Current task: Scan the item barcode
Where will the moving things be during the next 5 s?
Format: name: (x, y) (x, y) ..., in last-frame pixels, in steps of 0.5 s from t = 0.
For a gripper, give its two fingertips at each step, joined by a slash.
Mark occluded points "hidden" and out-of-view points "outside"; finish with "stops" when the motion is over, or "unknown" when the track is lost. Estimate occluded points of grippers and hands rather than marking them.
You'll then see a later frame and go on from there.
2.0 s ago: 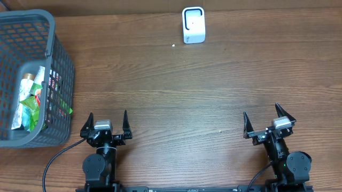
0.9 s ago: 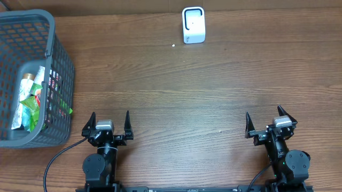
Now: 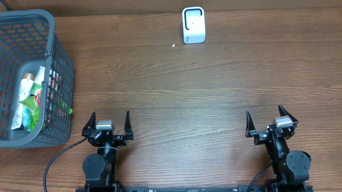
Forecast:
robot's left gripper: (96, 113)/(125, 112) (99, 112)/(127, 112) (92, 107)/(123, 108) (89, 82)/(122, 86) (86, 54)/(121, 57) outside/(27, 61) outside/(16, 90) (16, 117)/(33, 98) (35, 107)/(51, 94) (46, 109)/(46, 108) (27, 91)/(27, 91)
robot's right gripper: (247, 112)/(277, 106) (247, 111)/(277, 104) (249, 111)/(279, 103) (246, 100)/(277, 89) (236, 84)/(262, 73) (230, 86)/(253, 74) (230, 88)/(253, 77) (228, 87)/(250, 78) stops

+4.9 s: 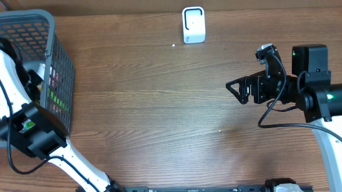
green snack bag: (42, 107) (45, 107) (45, 107) (45, 106) (44, 101) (35, 75) (67, 36) (153, 70) (178, 97) (150, 84) (126, 66)
robot's left gripper: (34, 99)/(35, 99) (5, 66)/(13, 60) (12, 109)/(29, 90) (40, 123)/(53, 105) (55, 112)/(56, 112) (25, 90)/(25, 90) (62, 60)/(62, 60) (152, 84)/(152, 84) (173, 106)/(187, 105) (148, 60)/(169, 58) (150, 51)/(160, 50)

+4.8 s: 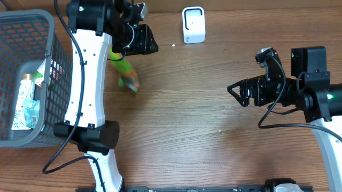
green snack bag: (125, 69) (130, 60) stops
teal wipes packet: (32, 113) (32, 113) (32, 113) (32, 113) hidden hidden hidden (40, 62) (119, 44) (199, 73) (210, 90)
robot's left gripper: (145, 50)/(155, 49) (143, 51)/(155, 50) (37, 58)/(63, 44) outside/(0, 72) (6, 134)/(21, 111) (24, 130)/(40, 114) (44, 114)/(44, 114) (14, 68)/(15, 68) (122, 51)/(122, 51) (204, 84)/(204, 84) (204, 93)/(214, 92)

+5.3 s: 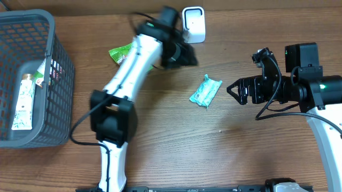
green snack bag: (131, 59) (131, 59) (138, 65) (146, 70) (156, 94) stops
robot's left gripper: (177, 63)/(190, 61) (120, 43)/(135, 40) (124, 61)/(135, 59) (140, 73)/(148, 72) (152, 100)/(163, 100) (149, 56)/(174, 56) (4, 57)/(32, 36) outside outside/(17, 83) (10, 101)/(35, 87) (13, 101)/(38, 90)

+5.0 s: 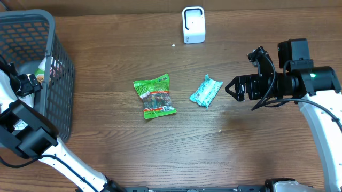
white tube with gold cap: (24, 102) (24, 102) (24, 102) (25, 91) (36, 63) (86, 61) (132, 92) (137, 105) stops
robot's left gripper: (13, 101)/(38, 90) (21, 99)/(38, 92) (32, 100)/(36, 99) (27, 86)/(28, 85) outside (96, 49)/(97, 49) (133, 85)/(134, 85) (131, 98)/(142, 94) (106, 39)/(126, 35) outside/(4, 44) (11, 62)/(34, 51)

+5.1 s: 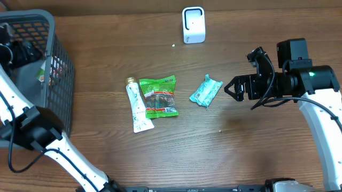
instant noodle cup: (49, 71) (49, 69) (49, 69) (49, 67) (49, 66) (49, 66) (48, 66) (47, 63) (43, 57) (16, 26) (93, 23)
grey plastic basket: (33, 78) (32, 76) (32, 76) (31, 74) (30, 72) stops
robot's left gripper: (19, 66)/(41, 57) (19, 63)/(42, 56) (14, 56)/(38, 48) (31, 63)/(53, 57) (37, 66)/(57, 62) (46, 66)/(60, 64) (44, 72)/(67, 67) (49, 71)/(65, 67) (38, 63)/(54, 55) (6, 37)/(28, 27) (80, 28)/(103, 26)

